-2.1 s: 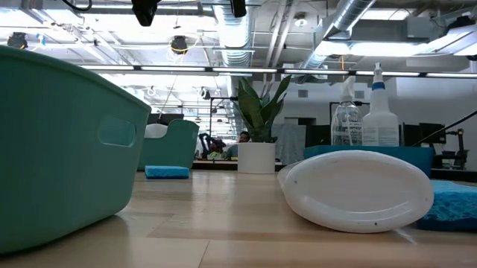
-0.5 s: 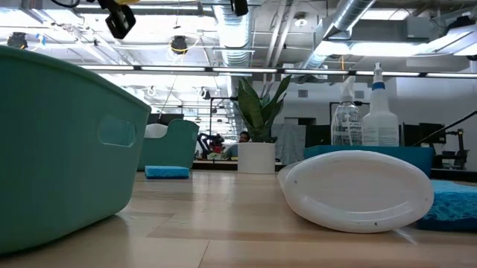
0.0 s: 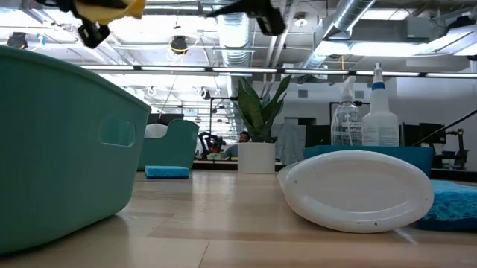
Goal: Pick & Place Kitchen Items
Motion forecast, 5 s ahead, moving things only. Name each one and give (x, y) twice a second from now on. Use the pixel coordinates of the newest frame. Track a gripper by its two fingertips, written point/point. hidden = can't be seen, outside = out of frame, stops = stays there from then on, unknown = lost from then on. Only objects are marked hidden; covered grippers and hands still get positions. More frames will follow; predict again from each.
yellow sponge: (110, 7) (101, 42) (105, 68) (111, 86) hidden hidden hidden hidden hidden hidden hidden
robot's left gripper: (130, 10)/(130, 9) (112, 51)/(112, 51) (119, 71)/(119, 71) (118, 89)/(118, 89) (126, 99)/(126, 99) (131, 115)/(131, 116) (130, 125)/(130, 125) (125, 130)/(126, 131) (124, 135)/(126, 136) (126, 133)/(131, 136) (127, 133)/(137, 138)
robot's right gripper: outside/(204, 16) (222, 7)/(245, 36) (246, 18)/(271, 45) (244, 18)/(269, 45) (240, 22)/(264, 47) (234, 25)/(258, 49) (234, 27)/(257, 51) (234, 26)/(257, 51) (233, 29)/(256, 53) (232, 28)/(255, 52) (229, 26)/(252, 50)

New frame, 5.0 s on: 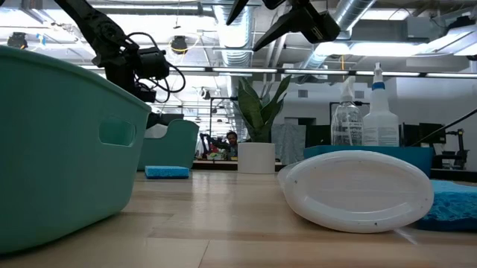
robot's left gripper: (127, 133)/(137, 138) (128, 130)/(140, 136) (130, 109)/(143, 112) (122, 113)/(135, 116) (124, 132)/(137, 135) (128, 137)/(140, 140) (129, 132)/(141, 135) (131, 108)/(143, 108) (132, 91)/(143, 88) (142, 69)/(148, 57) (117, 62)/(127, 44)
robot's right gripper: (229, 26)/(252, 50) (229, 27)/(252, 50) (226, 27)/(248, 51) (225, 28)/(248, 51) (226, 27)/(248, 51) (226, 27)/(248, 51) (224, 27)/(246, 50) (224, 29)/(246, 52) (224, 31)/(246, 53) (227, 41)/(248, 60) (230, 44)/(251, 63)

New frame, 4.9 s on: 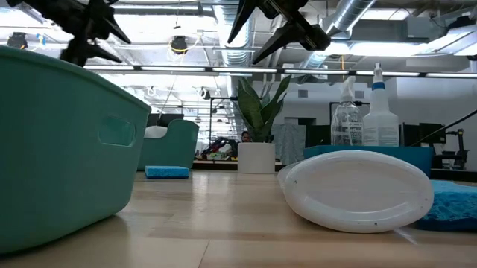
blue sponge: (167, 172) (167, 172) (167, 172) (167, 172) (167, 172) (167, 172) (167, 170) (182, 125) (185, 64) (181, 47) (177, 29)
robot's left gripper: (124, 61)/(132, 44) (99, 82)/(115, 67) (109, 112)/(128, 98) (121, 145)/(142, 132) (136, 173)/(157, 160) (142, 171)/(156, 162) (154, 164)/(154, 164) (176, 116)/(176, 116) (178, 49)/(178, 49) (169, 22)/(169, 22) (173, 4)/(173, 4)
robot's right gripper: (230, 44)/(251, 63) (230, 44)/(252, 63) (230, 45)/(252, 64) (231, 45)/(252, 64) (231, 45)/(251, 64) (232, 45)/(253, 64) (232, 45)/(253, 64) (217, 32)/(237, 53) outside/(200, 12) outside outside

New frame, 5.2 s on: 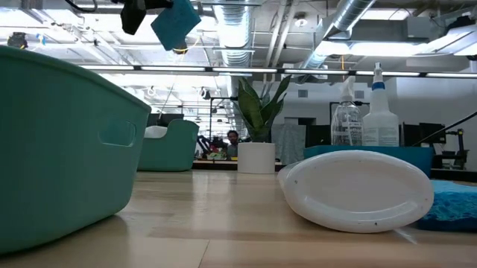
blue sponge: (176, 22) (181, 11) (186, 0) hidden hidden (209, 2) hidden hidden hidden hidden hidden
robot's left gripper: (175, 2)/(175, 2) outside outside outside outside outside outside outside outside outside outside

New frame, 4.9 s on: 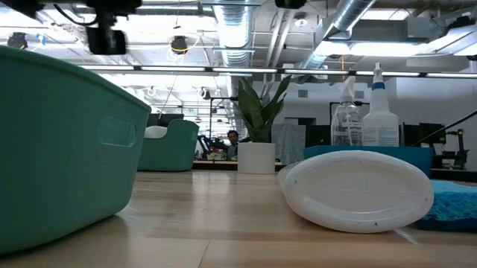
blue sponge: hidden hidden hidden (30, 30) hidden (93, 138) (82, 144) hidden hidden (73, 149) hidden
green plastic basket: (63, 146) (63, 146) (63, 146) (63, 146) (63, 146) (63, 146) (63, 146) (59, 119) (55, 96) (66, 147) (66, 147)
robot's right gripper: outside outside/(236, 2) outside outside outside outside outside outside outside outside outside

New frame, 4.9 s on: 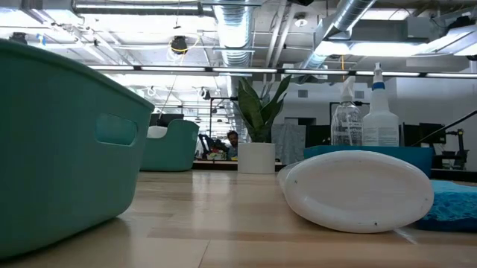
blue sponge: (449, 205) (449, 205) (449, 205) (449, 205) (449, 205) (449, 205) (448, 206) (447, 206) (445, 206) (439, 207) (430, 188)
white oval plastic bottle: (356, 191) (356, 191) (356, 191) (356, 191) (356, 191) (356, 191) (356, 191) (356, 191) (354, 191) (340, 191) (317, 189)
robot's right gripper: outside outside/(265, 18) (314, 20)/(343, 40) (415, 20)/(468, 40) outside outside (455, 169)/outside (430, 168)/outside (447, 193)/outside (460, 199)/outside outside

